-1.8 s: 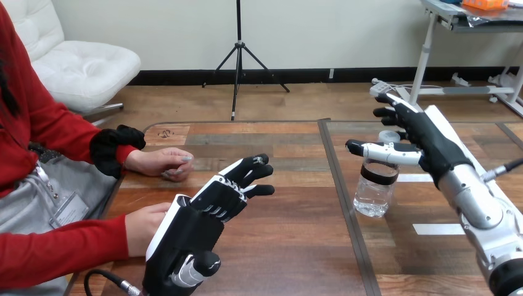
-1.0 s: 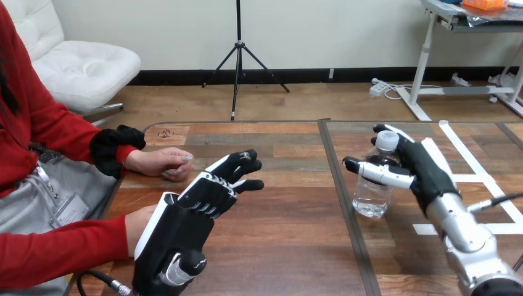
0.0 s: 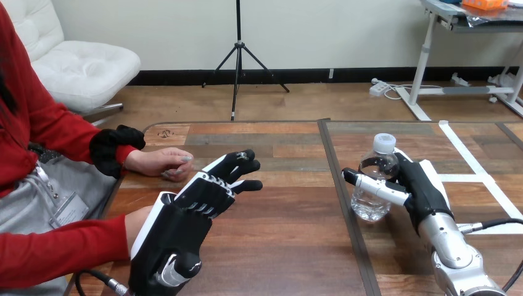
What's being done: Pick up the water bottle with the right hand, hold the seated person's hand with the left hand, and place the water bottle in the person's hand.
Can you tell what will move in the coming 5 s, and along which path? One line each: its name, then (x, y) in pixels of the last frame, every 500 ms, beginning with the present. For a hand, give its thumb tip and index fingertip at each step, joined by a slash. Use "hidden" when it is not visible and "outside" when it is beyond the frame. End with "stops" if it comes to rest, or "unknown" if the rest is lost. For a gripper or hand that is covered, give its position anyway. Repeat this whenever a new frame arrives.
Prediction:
clear water bottle: (377, 180) (378, 181) (380, 182) (381, 182) (385, 183) (386, 183) (386, 181) (382, 165) (373, 149) (361, 144) (354, 142)
left robot hand: (194, 263)/(250, 154) (193, 262)/(249, 151) (192, 261)/(247, 149) (193, 263)/(247, 149) (193, 264)/(248, 150) (193, 263)/(247, 149) (196, 261)/(246, 148) (211, 253)/(241, 139) (227, 247)/(233, 126) (234, 240)/(224, 109) (222, 226)/(205, 88)
right robot hand: (343, 173)/(377, 151) (344, 175)/(376, 156) (345, 178)/(375, 161) (351, 184)/(369, 167) (355, 183)/(371, 169) (356, 182)/(371, 169) (356, 179)/(371, 167) (352, 167)/(367, 153) (342, 156)/(357, 138) (328, 156)/(342, 135) (321, 156)/(335, 134)

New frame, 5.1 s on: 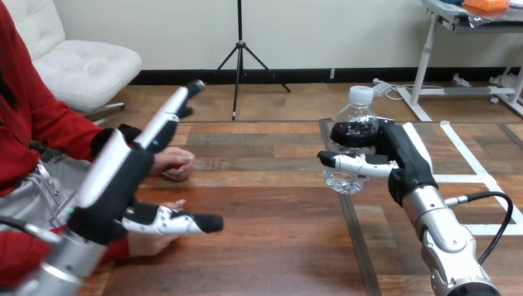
clear water bottle: (353, 141) (353, 142) (354, 134) (357, 122) (366, 116) (375, 114) (379, 111) (379, 106) stops
left robot hand: (219, 223)/(201, 84) (188, 210)/(172, 85) (154, 210)/(148, 102) (142, 222)/(147, 128) (131, 234)/(141, 152) (119, 248)/(134, 169) (104, 257)/(127, 180) (87, 263)/(117, 190) (80, 261)/(112, 193) (79, 256)/(109, 191) (78, 250)/(107, 188)
right robot hand: (320, 155)/(333, 133) (320, 157)/(333, 134) (320, 150)/(333, 127) (322, 139)/(336, 115) (329, 134)/(344, 110) (338, 133)/(353, 108) (341, 130)/(357, 105) (340, 125)/(357, 101) stops
human hand (with ring) on the left: (185, 201)/(184, 215) (186, 201)/(185, 215) (188, 201)/(187, 215) (189, 203)/(188, 216) (192, 207)/(189, 218) (196, 211)/(192, 222) (199, 214)/(194, 224) (201, 217)/(195, 227) (202, 217)/(197, 227) stops

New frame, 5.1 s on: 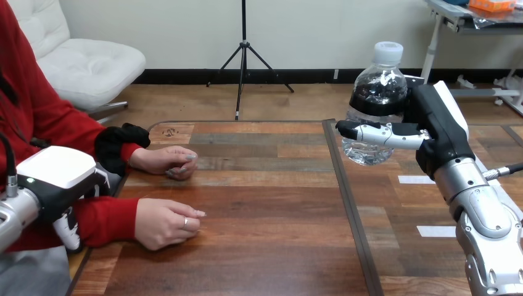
clear water bottle: (377, 105) (377, 105) (377, 105) (377, 105) (377, 105) (377, 105) (376, 106) (375, 108) (369, 114) (355, 125) (338, 135)
left robot hand: (78, 249)/(106, 188) (87, 246)/(109, 187) (96, 243)/(111, 186) (104, 241)/(113, 185) (107, 240)/(114, 186) (109, 240)/(115, 187) (110, 239)/(115, 188) (112, 238)/(114, 190) (117, 237)/(118, 190) (122, 236)/(120, 189) (126, 236)/(121, 189)
right robot hand: (337, 126)/(355, 100) (337, 126)/(355, 100) (337, 126)/(355, 100) (337, 126)/(355, 100) (337, 126)/(355, 100) (337, 126)/(355, 100) (337, 126)/(354, 100) (337, 127)/(352, 102) (331, 134)/(346, 109) (320, 144)/(332, 120) (304, 154)/(316, 128)
human hand (with ring) on the left: (204, 214)/(199, 224) (206, 212)/(201, 222) (208, 211)/(202, 220) (209, 209)/(204, 218) (208, 207)/(204, 216) (208, 206)/(204, 215) (208, 206)/(204, 215) (208, 207)/(205, 216) (209, 207)/(206, 216) (210, 207)/(207, 216) (210, 205)/(210, 214)

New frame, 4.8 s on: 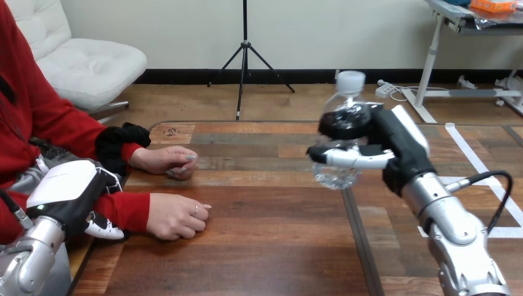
clear water bottle: (343, 132) (329, 138) (317, 141) (302, 138) (279, 142) (250, 149) (221, 161) (205, 173) (200, 182) (197, 186) (196, 186)
left robot hand: (124, 236)/(121, 189) (128, 236)/(121, 190) (132, 236)/(122, 191) (138, 234)/(126, 186) (140, 229)/(126, 182) (143, 225)/(129, 180) (145, 225)/(130, 180) (146, 226)/(131, 181) stops
right robot hand: (309, 151)/(321, 126) (297, 158)/(309, 132) (285, 161)/(298, 136) (271, 161)/(283, 135) (249, 166)/(258, 138) (220, 176)/(228, 146) (192, 191)/(200, 158) (177, 205)/(184, 168) (175, 216)/(181, 174) (173, 221)/(178, 179) (173, 221)/(178, 180)
human hand (with ring) on the left: (210, 207)/(208, 216) (210, 201)/(213, 210) (210, 191)/(225, 204) (211, 177)/(224, 187) (213, 176)/(227, 192) (213, 175)/(227, 199) (207, 179)/(218, 209) (201, 184)/(210, 219) (199, 187)/(209, 225) (198, 189)/(207, 228) (198, 190)/(207, 229)

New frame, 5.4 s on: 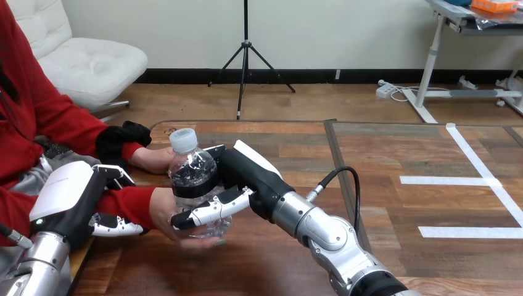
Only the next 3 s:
clear water bottle: (196, 186) (194, 188) (192, 190) (201, 183) (210, 177) (220, 172) (227, 169)
left robot hand: (147, 231)/(134, 185) (146, 231)/(134, 185) (145, 232)/(135, 186) (149, 230)/(133, 177) (153, 228)/(130, 167) (158, 224)/(128, 154) (162, 220)/(127, 143)
right robot hand: (172, 222)/(177, 180) (171, 224)/(176, 182) (170, 227)/(174, 184) (180, 213)/(178, 177) (189, 198)/(182, 171) (200, 186)/(188, 165) (207, 182)/(194, 162)
human hand (with ring) on the left: (198, 191)/(206, 230) (196, 192)/(203, 231) (195, 194)/(201, 233) (202, 192)/(211, 225) (210, 189)/(222, 217) (217, 187)/(231, 209) (221, 185)/(235, 206)

